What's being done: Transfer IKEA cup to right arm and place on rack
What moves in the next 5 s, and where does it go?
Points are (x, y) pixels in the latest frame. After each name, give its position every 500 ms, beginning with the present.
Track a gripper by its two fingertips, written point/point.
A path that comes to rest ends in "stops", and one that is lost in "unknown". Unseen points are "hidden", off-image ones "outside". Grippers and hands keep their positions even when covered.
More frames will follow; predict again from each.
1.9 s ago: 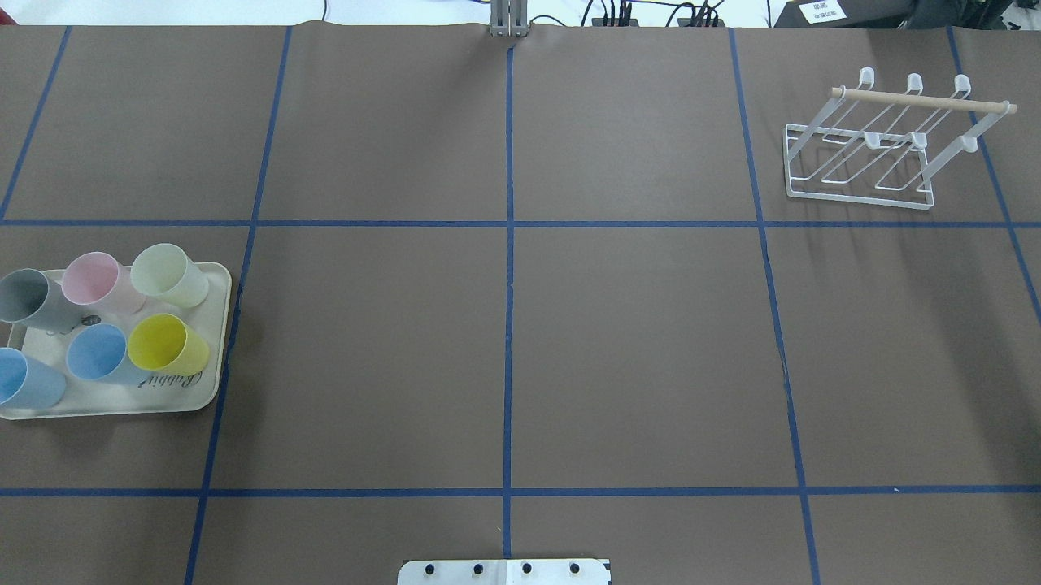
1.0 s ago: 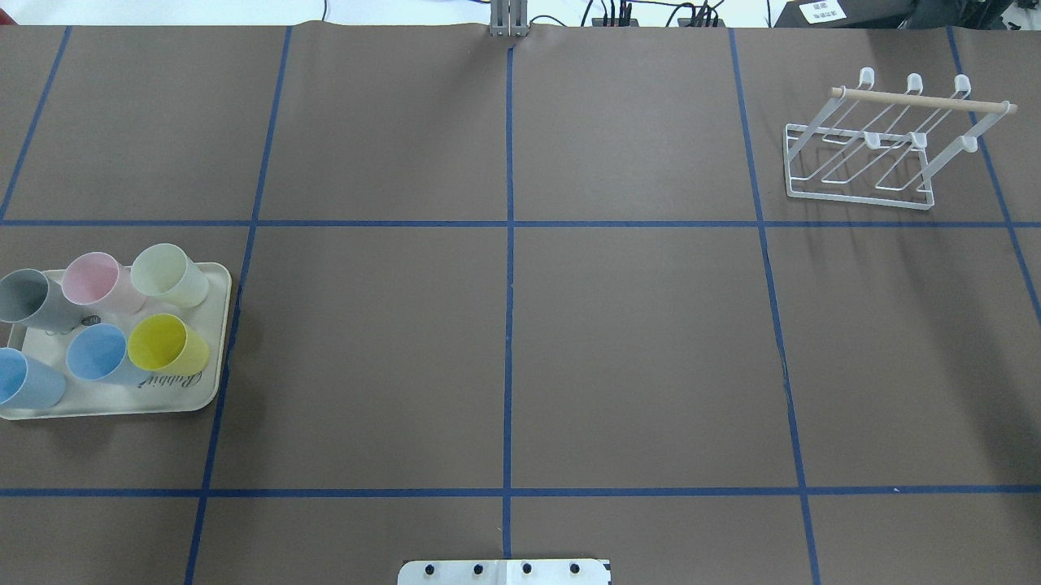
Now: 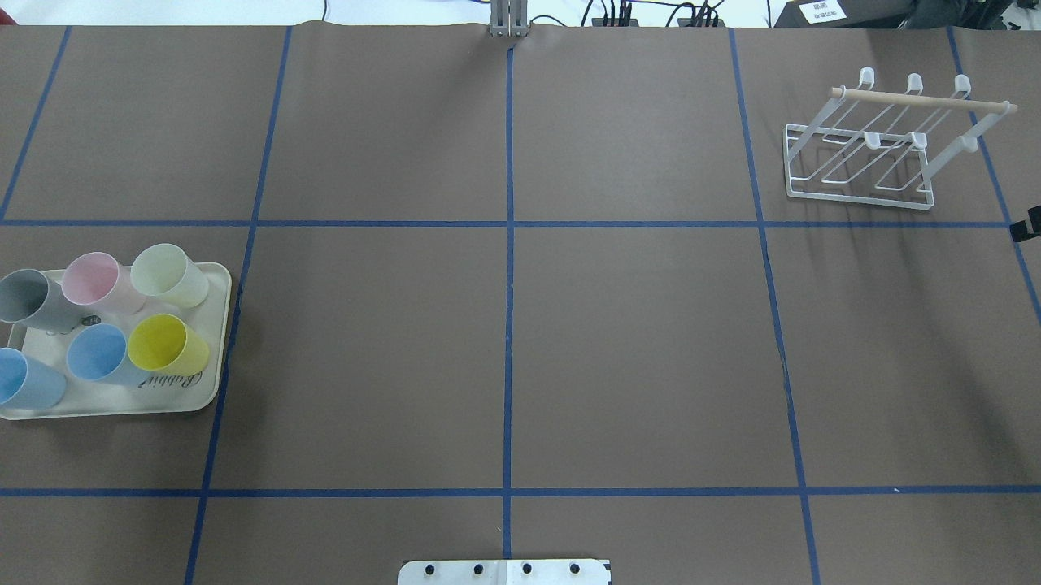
light blue cup: (24, 380) (24, 380) (24, 380) (24, 380) (24, 380) (24, 380) (23, 384) (23, 393) (30, 398) (52, 351) (85, 294)
robot's left gripper: outside outside outside outside outside outside outside outside outside outside (52, 289)/(53, 288)
robot's right gripper: (1014, 234)/outside (993, 237)/outside (992, 237)/outside (992, 238)/outside (991, 237)/outside (990, 238)/outside (990, 239)/outside (989, 239)/outside (982, 234)/outside (968, 225)/(1025, 216) (900, 198)/(946, 175)

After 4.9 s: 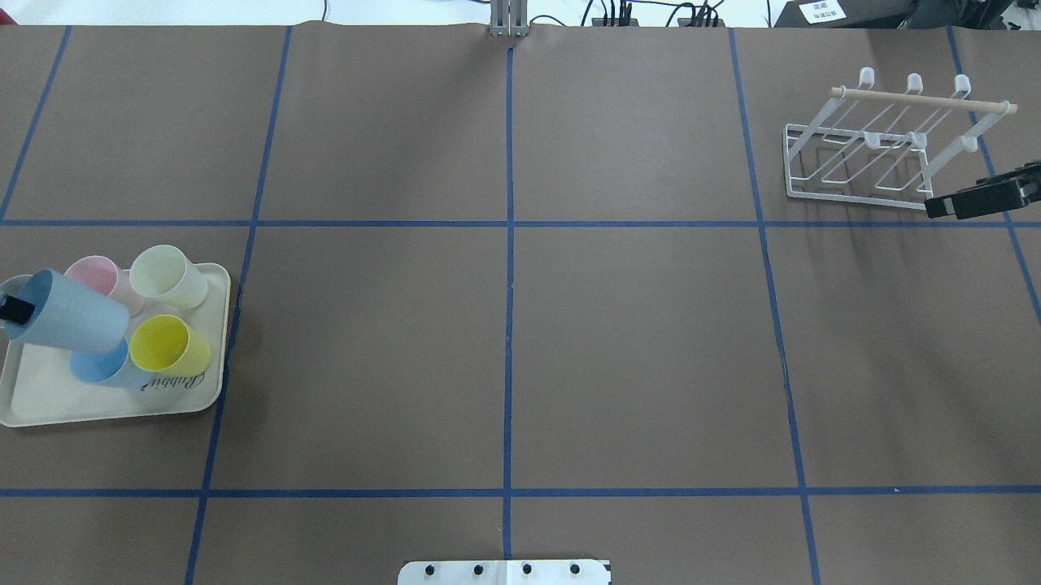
light blue cup: (68, 314) (132, 241) (191, 182) (243, 152) (281, 133) (331, 148) (395, 173) (426, 190) (443, 202) stops
robot's left gripper: (30, 315)/(31, 314) (108, 227)/(109, 226) (160, 179)/(161, 179) (212, 159)/(213, 158) (254, 152)/(255, 150) (311, 177)/(312, 176) (362, 187)/(364, 185) (384, 208)/(386, 207) (402, 219)/(404, 218) stops
robot's right gripper: (926, 208)/(974, 189) (812, 184)/(851, 153) (694, 175)/(726, 129) (594, 193)/(626, 132) (468, 237)/(510, 168) (429, 253)/(478, 183) (427, 256)/(477, 186) (427, 255)/(476, 183) (428, 253)/(477, 181) (430, 246)/(471, 186) (439, 246)/(474, 196)

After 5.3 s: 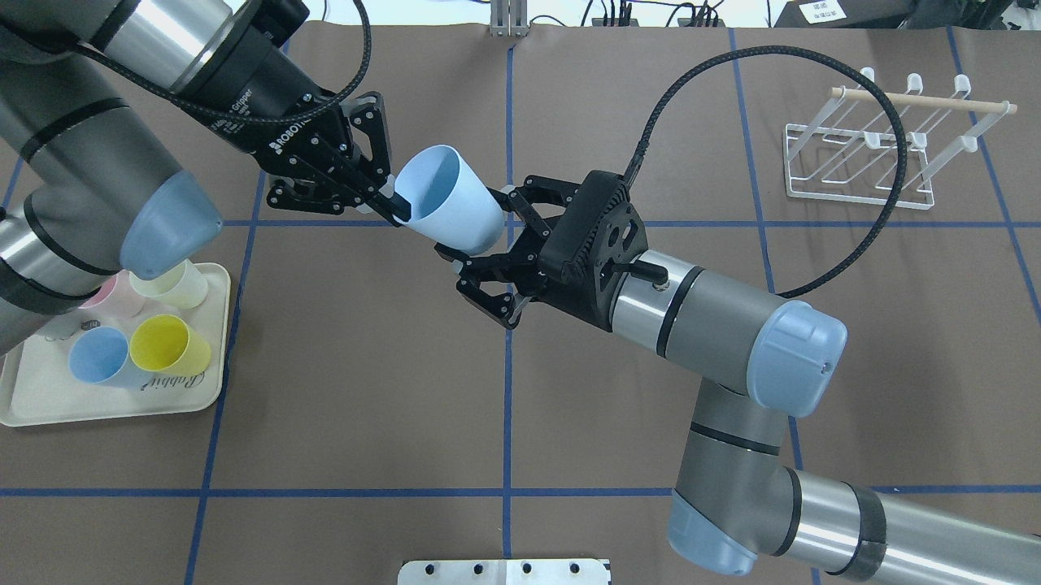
light blue cup: (451, 200) (473, 206) (523, 195) (567, 167) (652, 116) (761, 78) (895, 71) (979, 85) (1022, 103) (1029, 102) (1030, 94)
robot's left gripper: (395, 222)/(415, 207) (358, 223)/(423, 172) (355, 205)/(419, 153) (349, 184)/(407, 137) (314, 189)/(372, 157) (284, 206)/(350, 191) (274, 214)/(343, 204) stops
robot's right gripper: (448, 251)/(481, 201) (463, 253)/(495, 205) (518, 240)/(551, 195) (569, 215)/(603, 171) (655, 164)/(692, 120) (771, 126)/(804, 71) (920, 102)/(938, 41) outside outside outside/(1039, 60) outside/(1022, 75)

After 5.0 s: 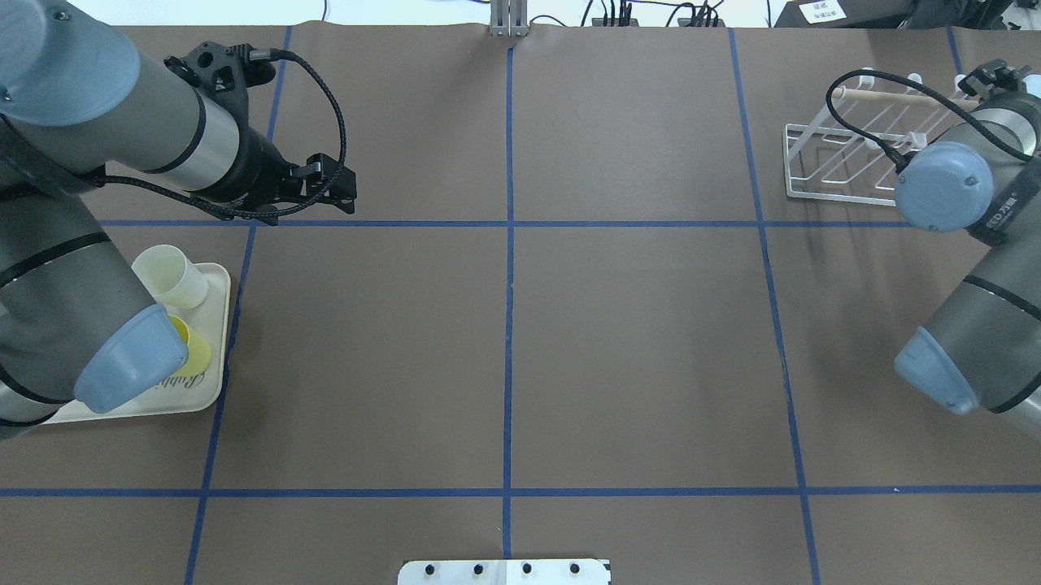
light blue cup: (1030, 94) (1019, 107) (1013, 112) (1005, 118) (997, 124) (996, 127) (996, 127) (996, 128) (994, 133) (978, 144) (953, 157)
robot's right gripper: outside/(1022, 75) outside/(1009, 83) (1036, 123)/(1000, 89) (1028, 127)/(992, 94) (1019, 134)/(983, 102) (1021, 136)/(985, 105) stops

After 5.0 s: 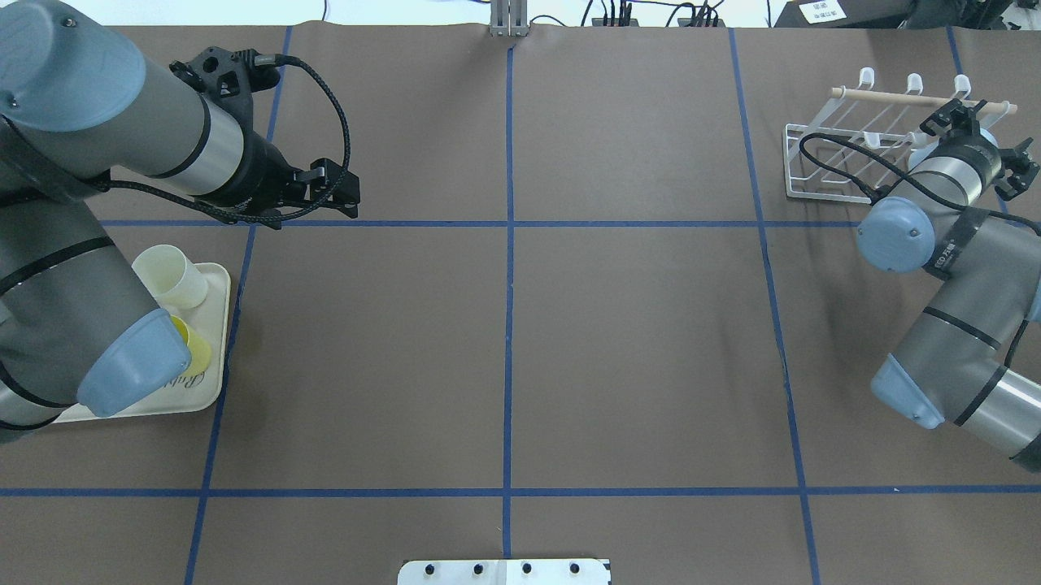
robot's left gripper: (282, 218)/(351, 209) (282, 218)/(351, 209) (282, 218)/(351, 209) (273, 209)/(343, 200) (202, 176)/(275, 180) (90, 198)/(165, 220) outside/(68, 254) outside outside/(9, 278) outside/(2, 290) outside/(9, 291)
robot's right gripper: (1023, 141)/(980, 107) (1028, 115)/(981, 81) (1030, 96)/(998, 46) (938, 121)/(954, 59) (850, 132)/(898, 79) (757, 143)/(821, 101) (701, 147)/(765, 112) (659, 158)/(724, 127) (653, 164)/(718, 133) stops

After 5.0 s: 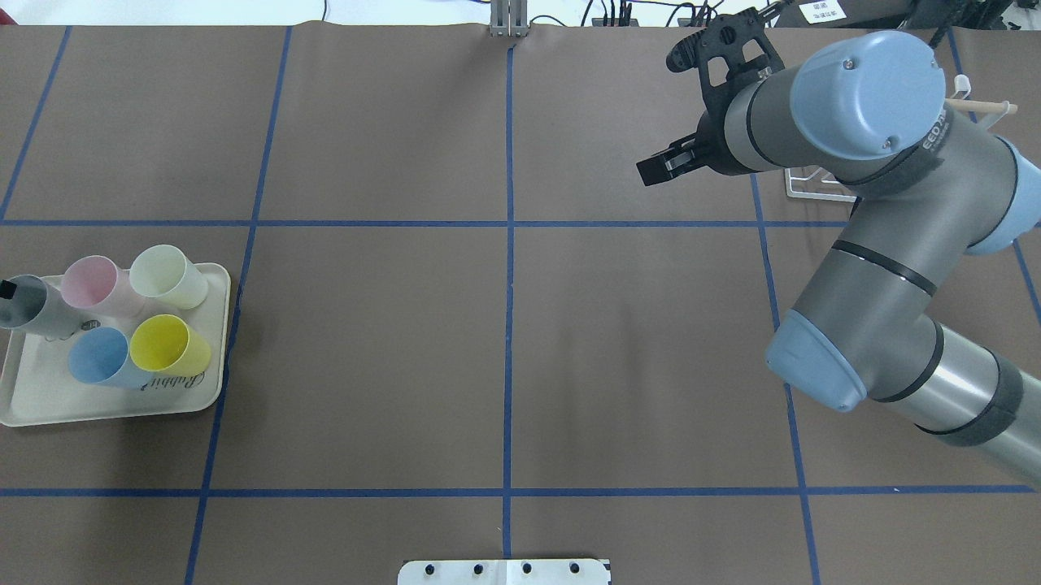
grey cup: (36, 307) (38, 303) (41, 299) (37, 294) (26, 281) (22, 239) (98, 183) (265, 128) (368, 119) (452, 123) (538, 115)
robot's left gripper: outside/(9, 291) outside/(21, 300) (7, 297)/(10, 297) (13, 287)/(14, 287) outside outside (14, 162)/(16, 162) (236, 125)/(238, 125) (368, 137)/(369, 135) (453, 142)/(454, 141) (504, 134)/(505, 133)
robot's right gripper: (650, 168)/(714, 137) (650, 169)/(714, 137) (650, 168)/(714, 137) (649, 168)/(713, 137) (646, 173)/(709, 141) (643, 176)/(706, 145) (636, 179)/(698, 145) (626, 176)/(679, 131) (640, 186)/(689, 136) (660, 196)/(703, 140) (647, 205)/(689, 146)

